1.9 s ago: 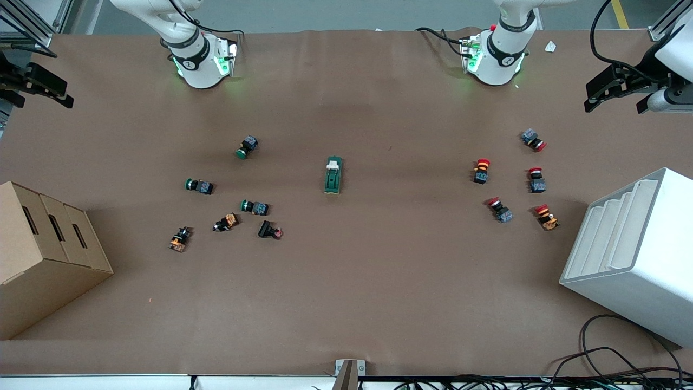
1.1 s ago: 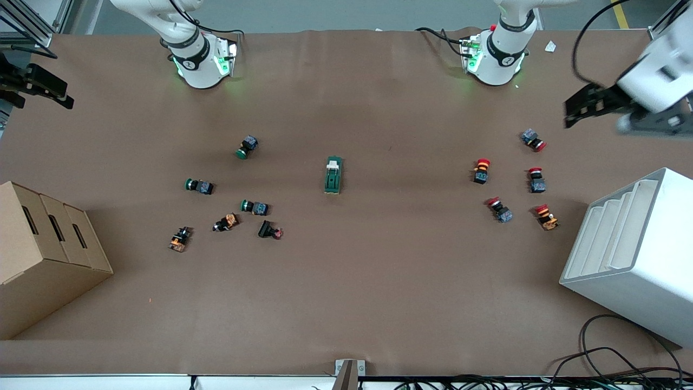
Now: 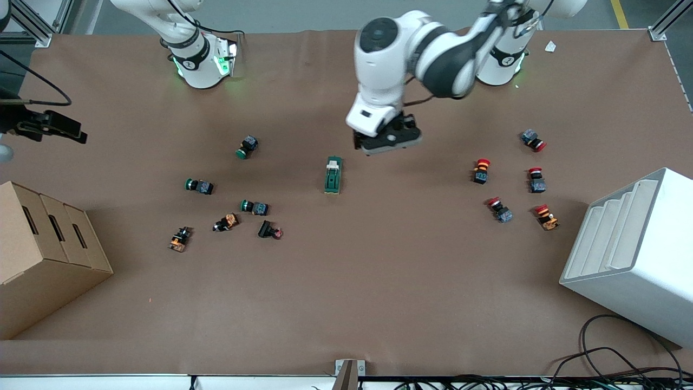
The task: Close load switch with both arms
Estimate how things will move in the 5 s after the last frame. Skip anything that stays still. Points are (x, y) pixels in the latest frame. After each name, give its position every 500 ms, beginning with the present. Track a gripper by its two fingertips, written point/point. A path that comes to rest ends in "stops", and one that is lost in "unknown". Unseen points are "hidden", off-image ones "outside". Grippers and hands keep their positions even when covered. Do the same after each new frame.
white load switch lever: (332, 166) (332, 166) (332, 166) (332, 166) (332, 166) (332, 166) (332, 166) (332, 167) (332, 170) (331, 178) (331, 183)
robot's left gripper: (368, 153)/(400, 146) (334, 150)/(362, 140) (326, 152)/(352, 146) (320, 161)/(347, 161) stops
robot's right gripper: (45, 138)/(86, 140) (140, 149)/(172, 160) (240, 159)/(265, 174) (293, 162)/(315, 177) (315, 161)/(335, 176) (327, 159)/(346, 172) (332, 157)/(350, 171) (334, 160)/(353, 174) (336, 161)/(355, 175) (332, 173)/(351, 189) (332, 179)/(350, 195)

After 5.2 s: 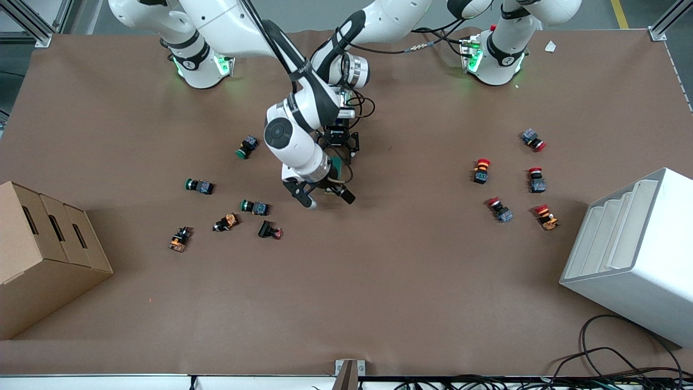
robot's left gripper: (323, 164)/(349, 165) (323, 164)/(349, 165) (324, 165)/(350, 165) (324, 160)/(349, 157) (325, 158)/(354, 151) (338, 161)/(371, 153) (381, 169)/(420, 158) (476, 186)/(522, 176) (536, 176)/(585, 169) (594, 152)/(643, 151) (593, 129)/(641, 130)
robot's right gripper: (333, 185)/(351, 201) (329, 193)/(348, 210) (287, 208)/(310, 223) (193, 211)/(223, 220) (115, 199)/(150, 204) (83, 180)/(122, 184) (77, 179)/(117, 182) (64, 172)/(105, 175) (40, 152)/(84, 156) (36, 140)/(81, 145) (7, 126)/(53, 127)

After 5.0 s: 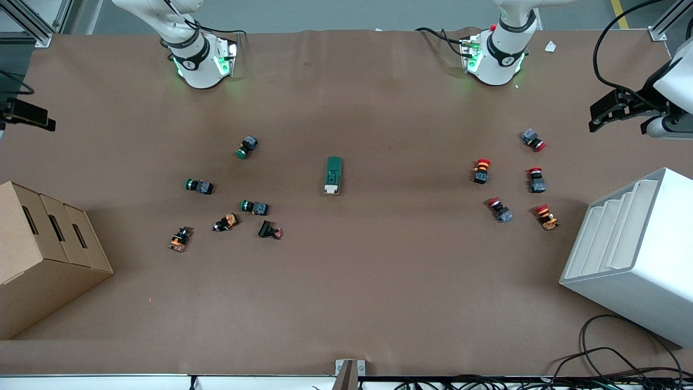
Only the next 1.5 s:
robot's left gripper: (593, 127)/(641, 129) (583, 110)/(630, 113) stops
robot's right gripper: (6, 124)/(53, 126) (9, 116)/(57, 118) (26, 117)/(73, 118) (26, 114)/(73, 116)

